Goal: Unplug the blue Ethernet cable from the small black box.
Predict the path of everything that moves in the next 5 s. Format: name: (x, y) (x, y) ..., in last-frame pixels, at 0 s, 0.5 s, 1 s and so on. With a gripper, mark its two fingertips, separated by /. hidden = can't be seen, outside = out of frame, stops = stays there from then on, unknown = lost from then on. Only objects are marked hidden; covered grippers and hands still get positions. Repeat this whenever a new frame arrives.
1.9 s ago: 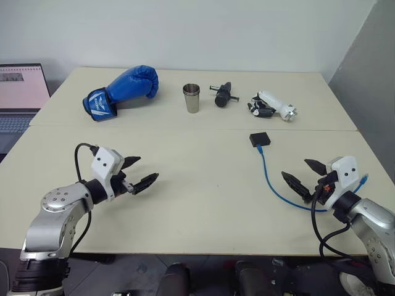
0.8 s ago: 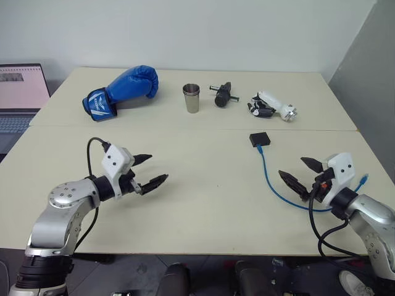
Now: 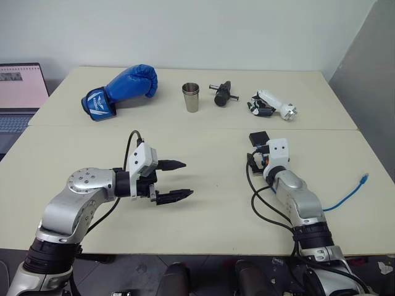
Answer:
small black box: (260, 139) (258, 138) (257, 138) (256, 138) (247, 140) (217, 146) (198, 153) (192, 155) (192, 155) (190, 157) (191, 161)
blue Ethernet cable: (302, 207) (301, 207) (302, 208) (302, 210) (300, 209) (295, 198) (286, 191) (283, 188) (282, 189) stops
left gripper: (186, 165)/(194, 191) (189, 169)/(194, 196) (187, 168)/(193, 194) (186, 161)/(193, 187) (185, 148)/(195, 172) (186, 150)/(193, 168) (191, 153)/(196, 166) (194, 157)/(198, 164) (197, 160)/(199, 163) (196, 160)/(197, 163) (197, 164)/(197, 168)
right gripper: (248, 153)/(267, 149) (255, 150)/(262, 149) (256, 149)/(260, 148) (256, 149)/(260, 148) (251, 150)/(254, 150) (231, 152)/(231, 157) (217, 156)/(217, 161) (212, 157)/(212, 162) (212, 157)/(212, 165) (212, 157)/(214, 169) (210, 165)/(215, 147)

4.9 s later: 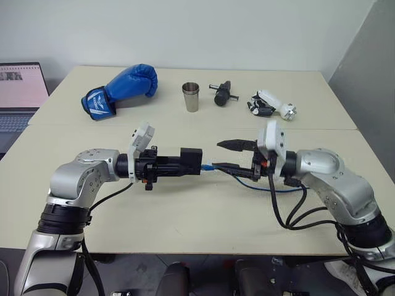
right gripper: (212, 164)/(217, 144) (203, 168)/(209, 155) (203, 171)/(207, 158) (203, 171)/(206, 162) (205, 170)/(206, 165) (206, 170)/(208, 165) (207, 171)/(209, 163) (206, 172)/(209, 163) (205, 172)/(207, 163) stops

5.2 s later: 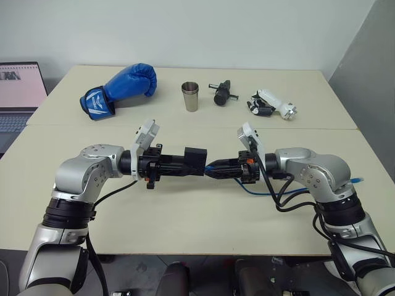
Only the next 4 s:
small black box: (195, 162) (195, 162) (181, 156) (185, 152) (170, 148) (150, 144) (138, 144) stops
blue Ethernet cable: (281, 193) (281, 194) (283, 200) (297, 188) (297, 187) (296, 187) (296, 186) (297, 186) (299, 187)
left gripper: (200, 164)/(201, 169) (200, 164)/(201, 169) (186, 159)/(187, 164) (189, 154)/(190, 158) (172, 148)/(176, 153) (148, 142)/(155, 146) (134, 141)/(143, 144) (126, 145)/(149, 150) (125, 149)/(147, 160)
right gripper: (204, 173)/(206, 165) (205, 172)/(207, 166) (220, 175)/(222, 170) (259, 133)/(261, 130) (239, 148)/(244, 138) (218, 163)/(226, 145) (206, 172)/(215, 149) (209, 172)/(217, 150) (217, 173)/(225, 150)

